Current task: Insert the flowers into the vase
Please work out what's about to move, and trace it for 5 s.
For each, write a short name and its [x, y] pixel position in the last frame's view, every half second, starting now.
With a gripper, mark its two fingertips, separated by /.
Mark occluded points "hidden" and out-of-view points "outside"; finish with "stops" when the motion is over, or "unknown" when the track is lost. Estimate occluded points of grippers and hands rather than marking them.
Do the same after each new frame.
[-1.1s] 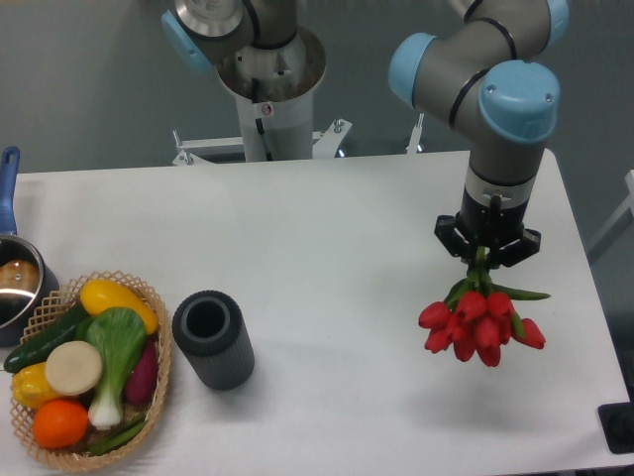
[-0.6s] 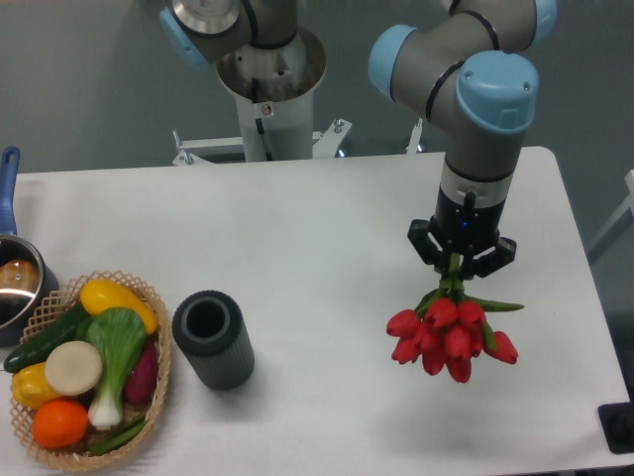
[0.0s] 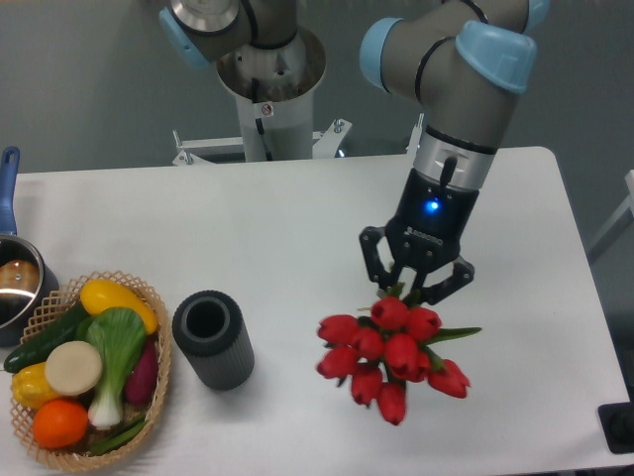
red tulip bouquet: [390, 346] [290, 323] [214, 297] [173, 305] [170, 314] [173, 319] [173, 321] [175, 319] [185, 309] [199, 297] [198, 297]
gripper: [391, 322]/[391, 322] [303, 314]/[303, 314] [222, 291]/[221, 291] [179, 314]/[178, 312] [185, 323]/[183, 321] [188, 322]/[186, 319] [189, 323]/[185, 317] [195, 326]/[184, 310] [216, 332]/[187, 292] [253, 309]/[211, 259] [316, 280]/[265, 237]

